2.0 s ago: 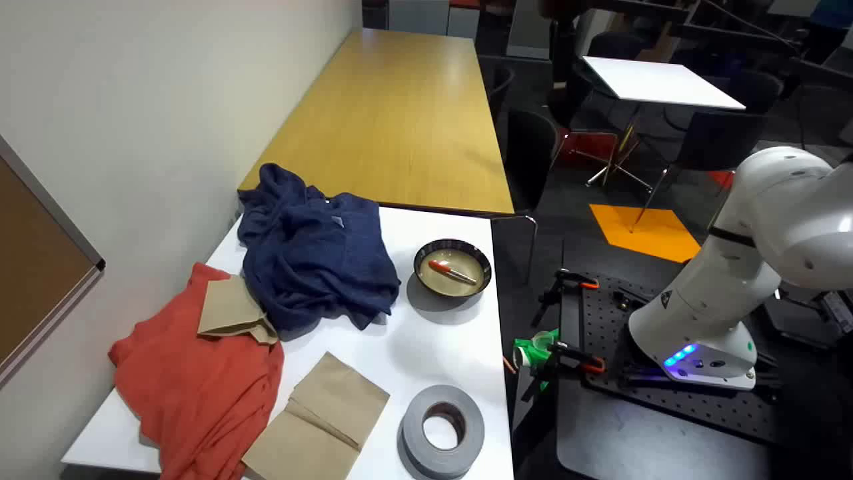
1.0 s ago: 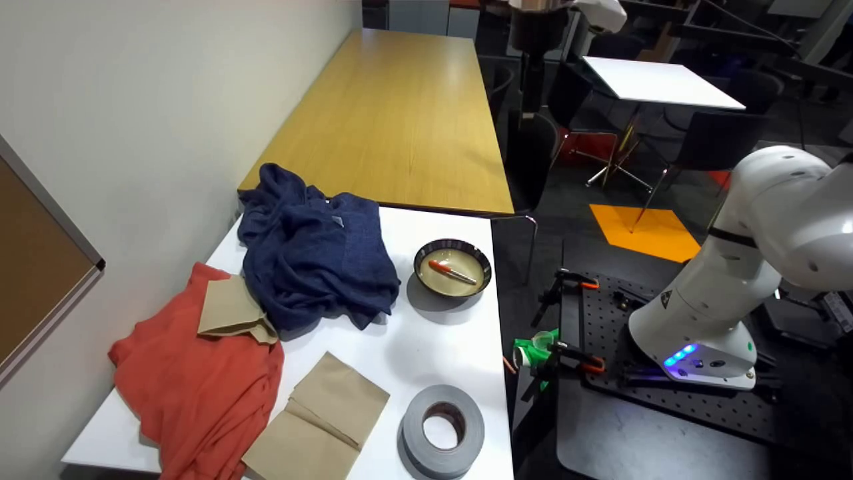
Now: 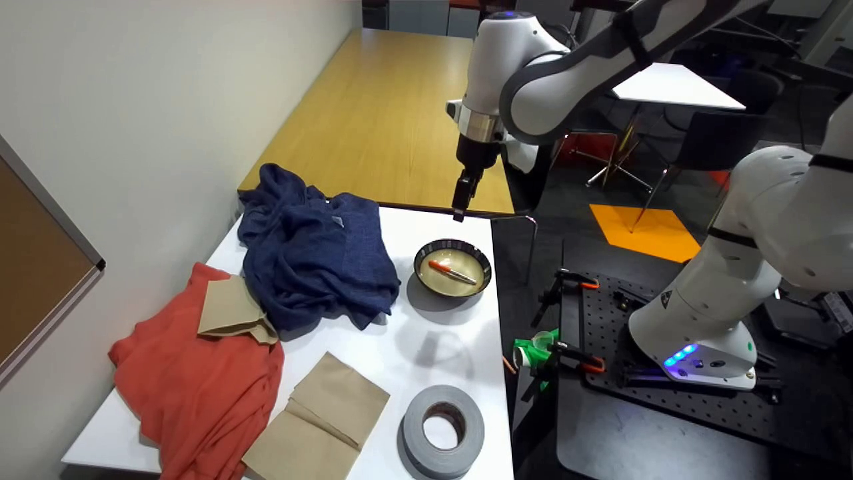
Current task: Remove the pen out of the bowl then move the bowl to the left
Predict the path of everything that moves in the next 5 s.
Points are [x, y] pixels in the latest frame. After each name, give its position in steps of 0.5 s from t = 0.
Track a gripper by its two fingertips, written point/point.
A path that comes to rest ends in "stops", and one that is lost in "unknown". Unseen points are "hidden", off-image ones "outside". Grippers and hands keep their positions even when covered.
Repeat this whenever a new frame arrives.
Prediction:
pen with orange cap: [452, 273] [452, 273] [452, 273] [452, 273] [452, 273] [452, 273] [452, 273] [452, 273] [451, 256] [451, 235] [450, 213]
gripper: [468, 196]/[458, 219] [464, 220]/[451, 243] [466, 235]/[452, 258] [465, 236]/[451, 259] [466, 244]/[452, 266] [463, 251]/[449, 274] [460, 258]/[448, 279] [455, 268]/[450, 277] [452, 269]/[450, 273] [453, 241]/[450, 244] [452, 212]/[449, 216]

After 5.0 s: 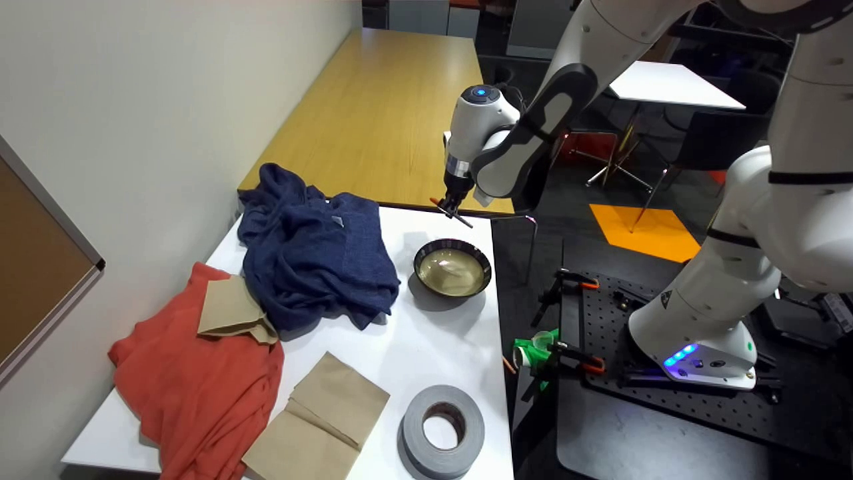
pen with orange cap: [450, 213] [441, 212] [432, 210] [424, 213] [418, 225] [414, 232] stops
gripper: [452, 212]/[449, 216] [440, 200]/[437, 203] [431, 203]/[428, 206] [425, 211]/[422, 214] [420, 218]/[417, 221] [419, 207]/[407, 220] [422, 193]/[405, 211] [436, 205]/[421, 226] [450, 237]/[441, 262] [454, 254]/[448, 284] [453, 259]/[445, 291]

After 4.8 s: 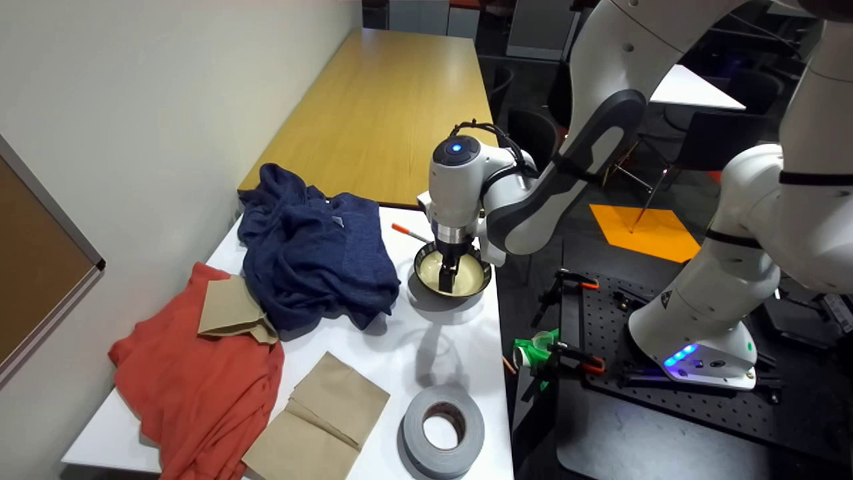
black bowl with beige interior: [452, 269] [452, 269] [452, 269] [452, 269] [452, 269] [450, 268] [443, 269] [434, 275] [418, 299] [416, 316] [419, 329]
gripper: [455, 258]/[448, 289] [448, 262]/[440, 294] [444, 267]/[437, 299] [445, 267]/[437, 299] [443, 268]/[436, 299] [439, 282]/[436, 297] [436, 288]/[435, 293] [429, 300]/[428, 305] [422, 328]/[422, 334] [424, 347]/[426, 353] [428, 353]/[433, 364]

